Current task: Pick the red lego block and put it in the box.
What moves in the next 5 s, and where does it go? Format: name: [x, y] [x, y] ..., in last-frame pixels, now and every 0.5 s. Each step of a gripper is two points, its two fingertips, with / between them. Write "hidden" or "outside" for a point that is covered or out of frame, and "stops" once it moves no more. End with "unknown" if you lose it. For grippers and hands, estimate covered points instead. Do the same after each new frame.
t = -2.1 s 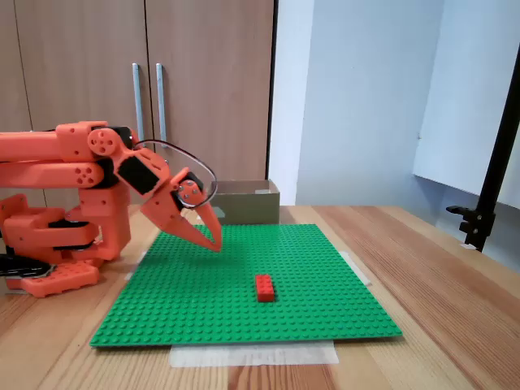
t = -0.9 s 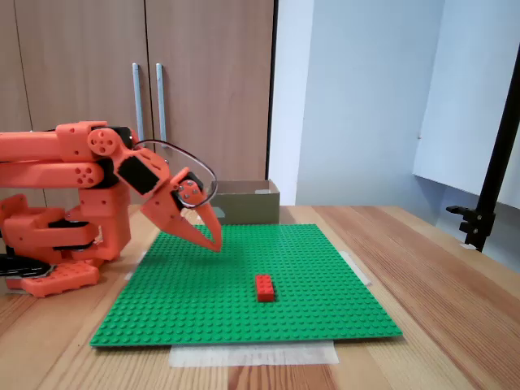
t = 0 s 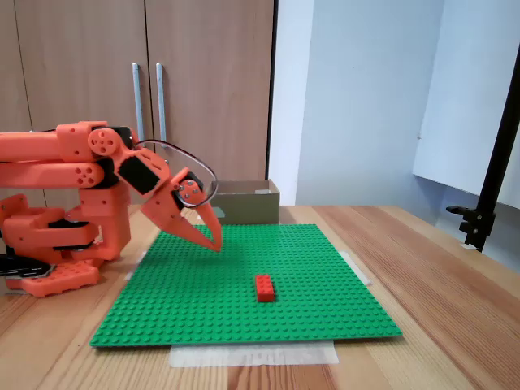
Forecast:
gripper: [210, 268]/[210, 268] [210, 268]/[210, 268] [210, 268]/[210, 268] [213, 263]/[213, 263] [222, 236]/[222, 236] [229, 220]/[229, 220] [238, 221]/[239, 221] [254, 236]/[256, 235] [255, 251]/[272, 250] [249, 272]/[275, 270] [251, 282]/[278, 278]

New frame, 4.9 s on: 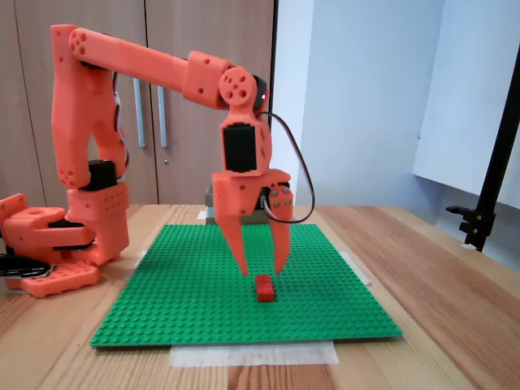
red lego block: [264, 288] [264, 288] [264, 288] [264, 288] [265, 285] [271, 274] [277, 263] [284, 244] [286, 193] [269, 148] [258, 147]
gripper: [253, 279]/[280, 276] [254, 287]/[280, 283] [255, 292]/[281, 288] [258, 294]/[283, 289] [258, 293]/[281, 290] [260, 294]/[276, 291] [261, 294]/[274, 291] [287, 248]/[300, 245] [289, 191]/[300, 187] [264, 149]/[271, 145] [250, 151]/[257, 147]

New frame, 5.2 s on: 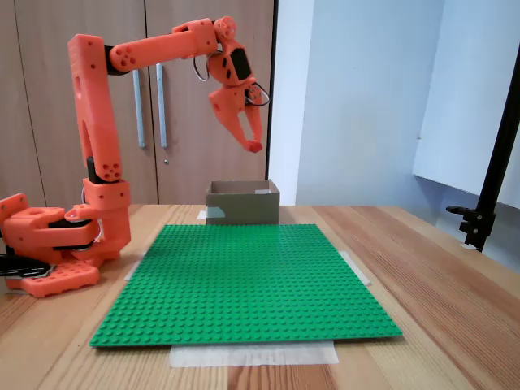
red lego block: [254, 146] [244, 161] [241, 167] [240, 172] [239, 177] hidden hidden hidden hidden hidden hidden
gripper: [253, 151]/[260, 147] [242, 165]/[248, 161] [239, 171]/[245, 168] [239, 176]/[245, 173] [237, 181]/[243, 178] [236, 184]/[246, 179] [236, 170]/[240, 167] [234, 161]/[234, 161] [224, 173]/[224, 173] [220, 196]/[220, 196] [223, 225]/[223, 225]

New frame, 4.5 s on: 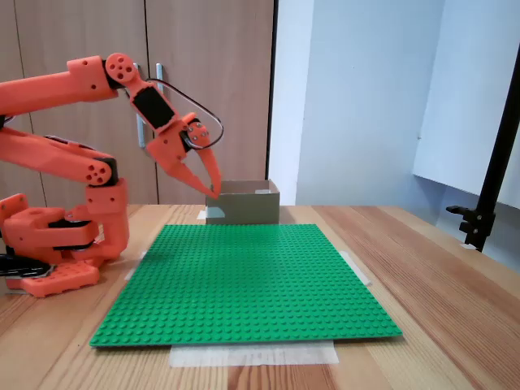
gripper: [220, 198]/[220, 198] [223, 226]/[223, 226] [218, 248]/[218, 248] [215, 263]/[215, 263] [212, 268]/[212, 268] stops

